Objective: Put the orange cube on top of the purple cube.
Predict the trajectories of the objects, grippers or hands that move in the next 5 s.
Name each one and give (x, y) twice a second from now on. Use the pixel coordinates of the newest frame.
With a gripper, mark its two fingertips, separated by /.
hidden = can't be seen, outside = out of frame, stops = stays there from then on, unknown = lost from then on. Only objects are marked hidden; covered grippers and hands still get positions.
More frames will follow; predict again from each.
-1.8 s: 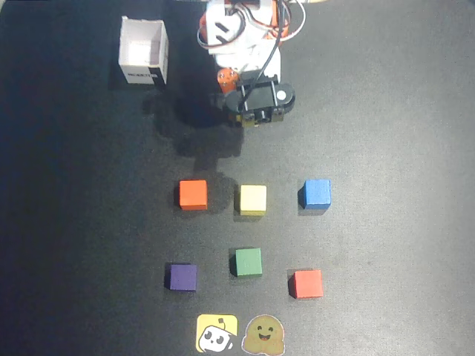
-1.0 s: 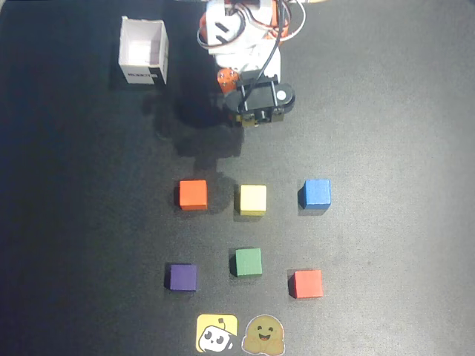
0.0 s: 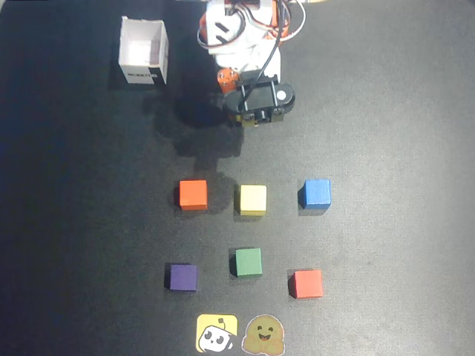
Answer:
gripper: (245, 133)/(245, 132) (245, 133)/(245, 132) (245, 133)/(245, 132) (245, 133)/(245, 132) (245, 133)/(245, 132) (245, 137)/(244, 134) (240, 151)/(239, 142) (226, 184)/(225, 172) (203, 207)/(203, 187) (204, 215)/(203, 194) (203, 218)/(203, 198)

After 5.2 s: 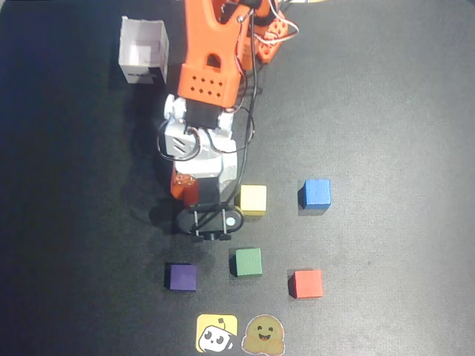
orange cube: (193, 194) (194, 194) (186, 202) (184, 230) (181, 257) (180, 270) stops
gripper: (200, 212)/(201, 194) (200, 211)/(200, 198) (189, 224)/(191, 210) (182, 251)/(186, 237) (184, 281)/(188, 266) (182, 293)/(186, 278) (183, 292)/(187, 277) (183, 292)/(190, 268) (183, 284)/(190, 259) (197, 226)/(198, 222) (223, 178)/(223, 177)

